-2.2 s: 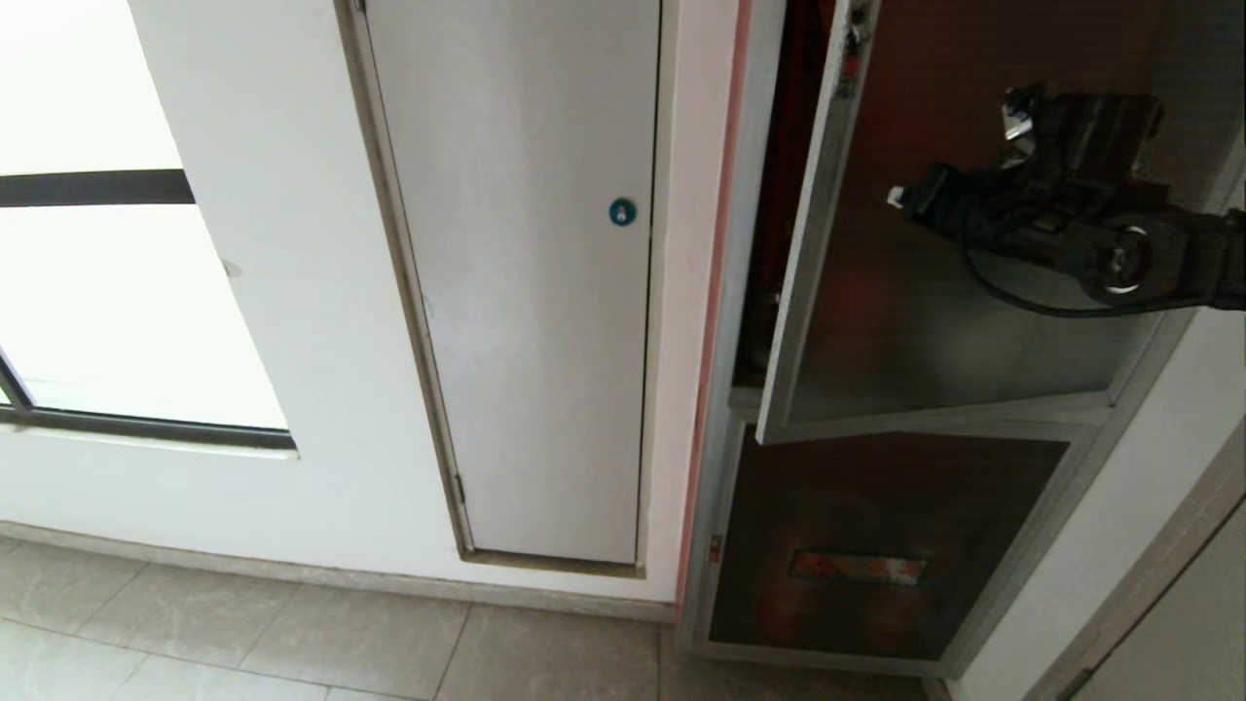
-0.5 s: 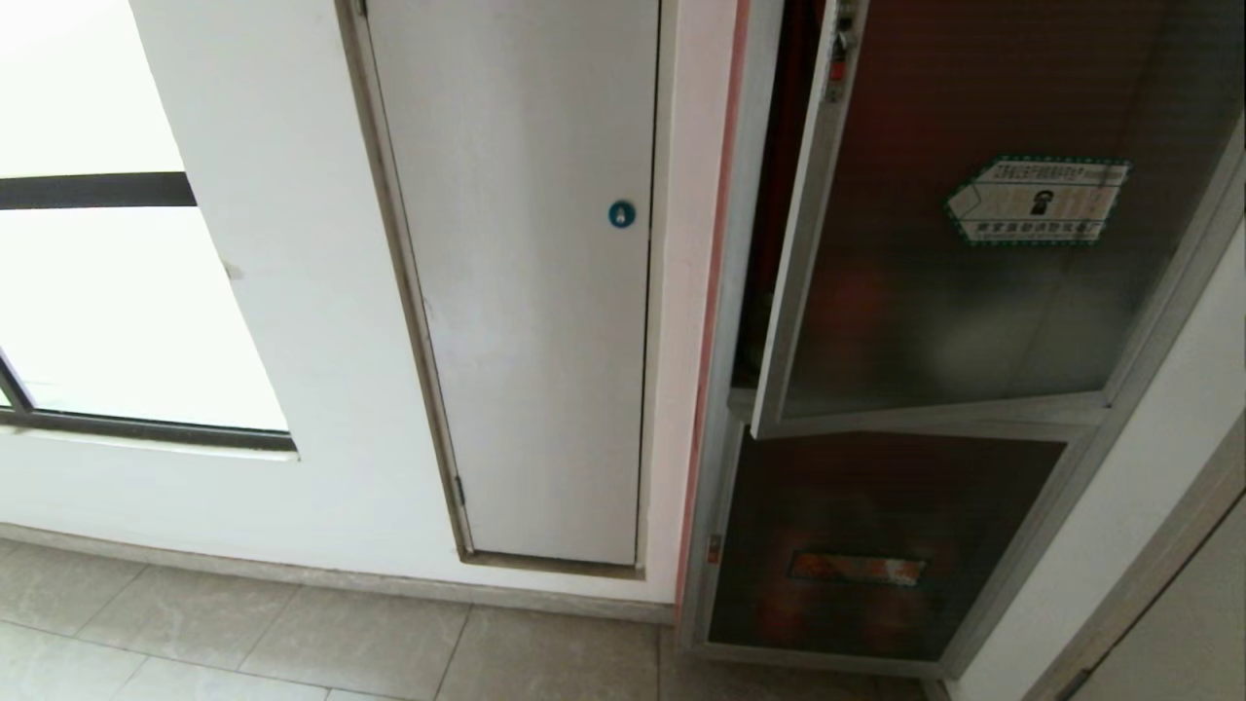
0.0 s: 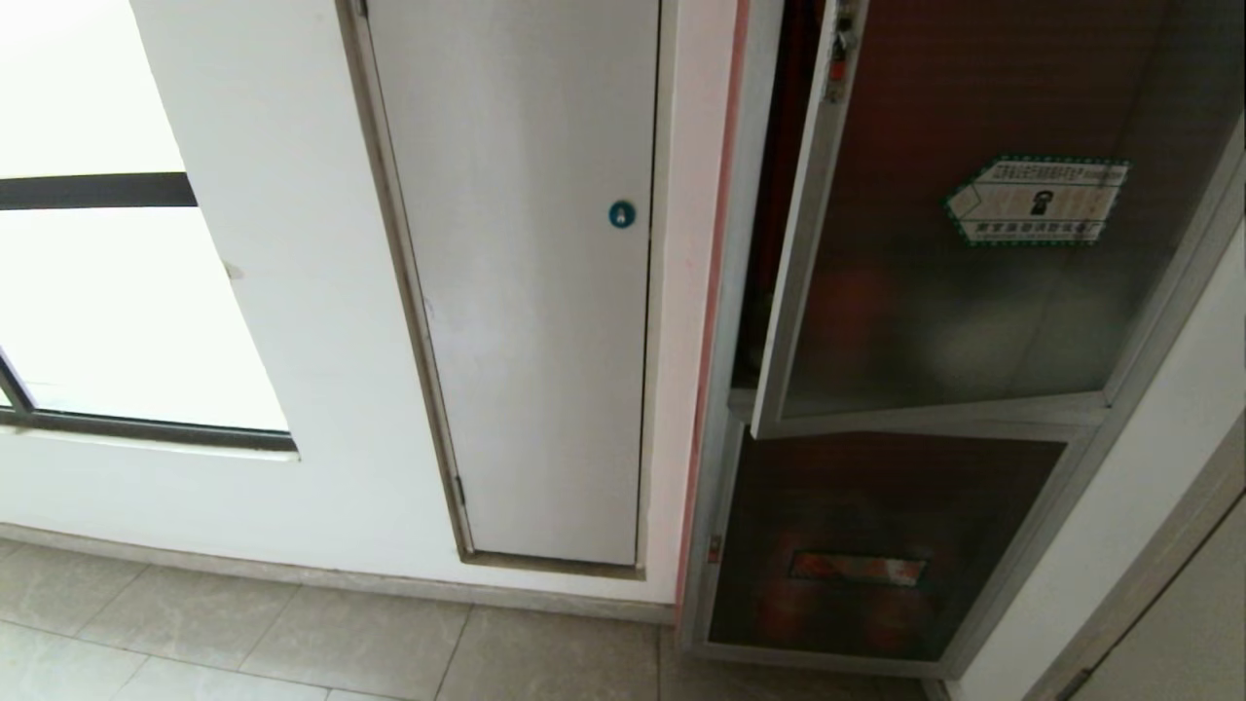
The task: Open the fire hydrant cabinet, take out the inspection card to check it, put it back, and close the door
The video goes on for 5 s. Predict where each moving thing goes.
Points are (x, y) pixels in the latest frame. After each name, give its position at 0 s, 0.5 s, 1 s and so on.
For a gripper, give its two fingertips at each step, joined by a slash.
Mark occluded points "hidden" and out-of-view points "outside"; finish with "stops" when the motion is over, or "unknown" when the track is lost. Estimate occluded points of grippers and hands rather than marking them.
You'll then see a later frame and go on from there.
metal-framed translucent cabinet door: (989, 197) (989, 197) (989, 197) (989, 197) (989, 197) (989, 197) (990, 198) (992, 202) (1038, 220) (1086, 265) (1133, 335)

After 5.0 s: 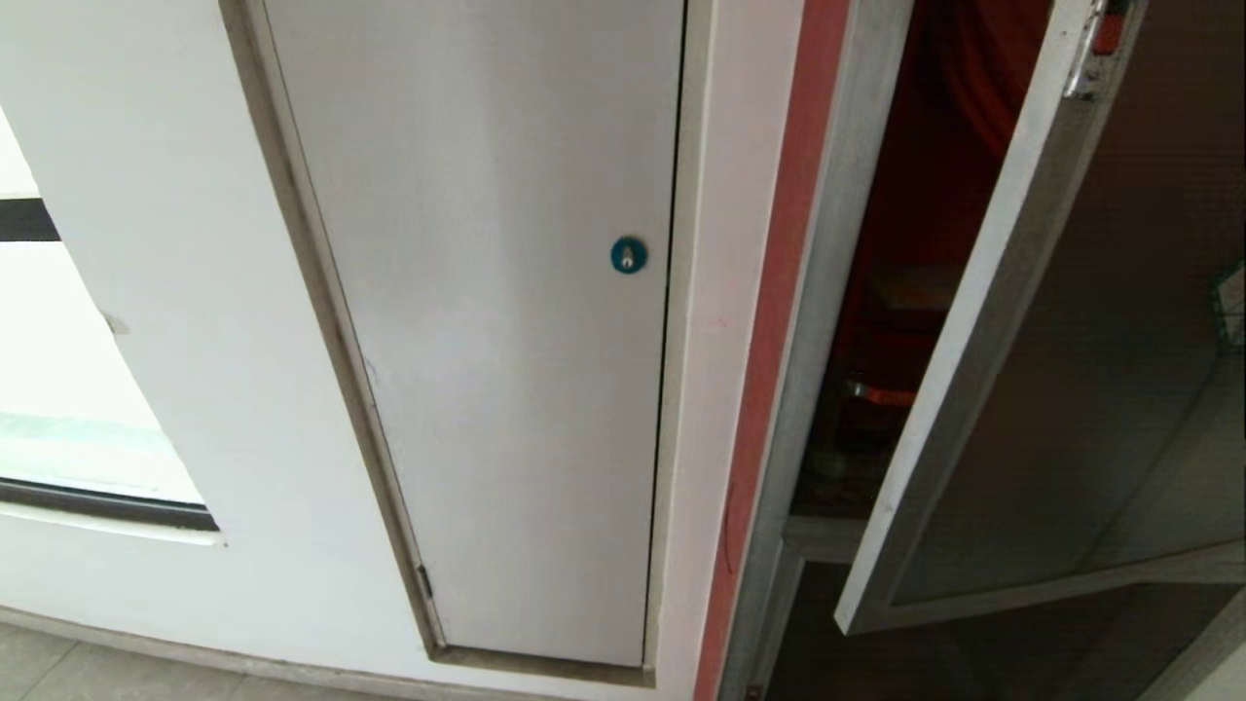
metal-framed translucent cabinet door: (1133, 335) (1178, 474) (1217, 594) (1217, 594) (1217, 594) (1217, 594) (1217, 594) (1217, 594) (1175, 527) (1127, 418) (1101, 376)
black gripper with white tips: outside outside outside outside outside outside outside outside (1240, 349)/(1238, 362) (1132, 292)/(1130, 309) (1059, 269)/(1055, 285)

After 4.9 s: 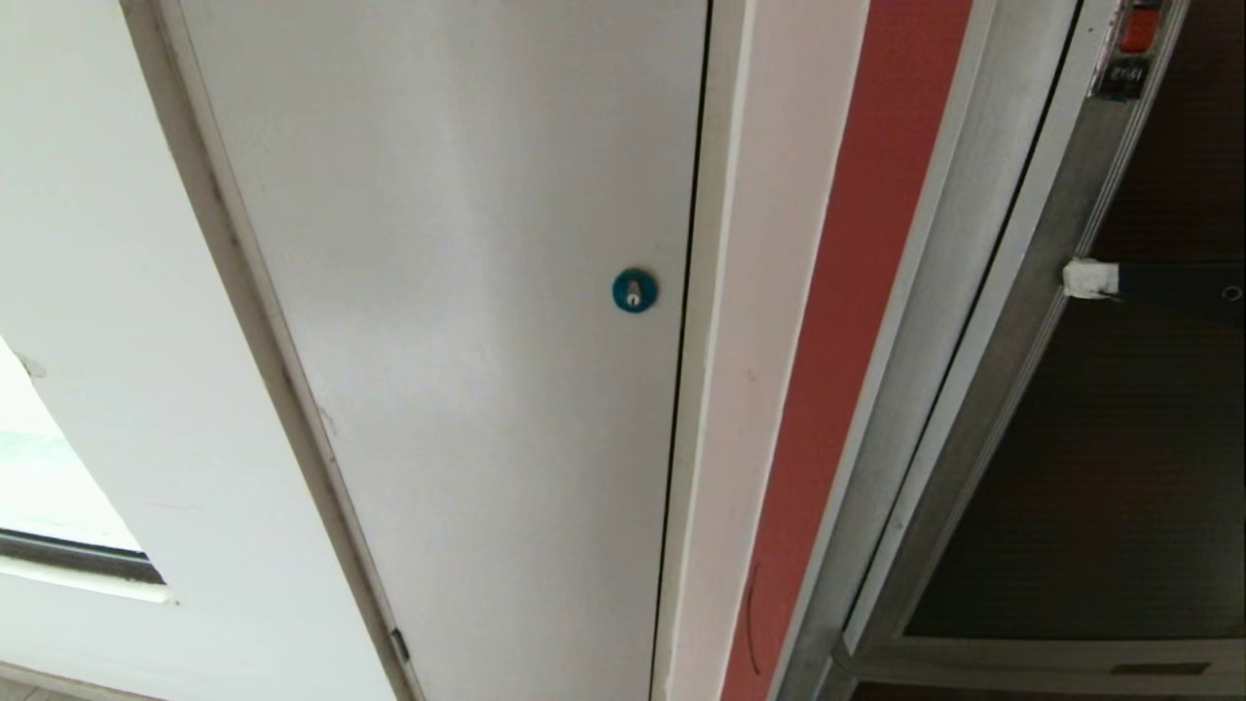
metal-framed translucent cabinet door: (1106, 382) (1088, 362) (1088, 359) (1093, 359) (1094, 360) (1094, 360) (1093, 360) (1088, 359) (1086, 358) (1092, 359) (1096, 360)
black gripper with white tips: (1071, 271)/(1067, 286) (1025, 265)/(1023, 281) (1023, 266)/(1020, 282) (1125, 186)/(1120, 203) outside outside outside outside outside outside outside

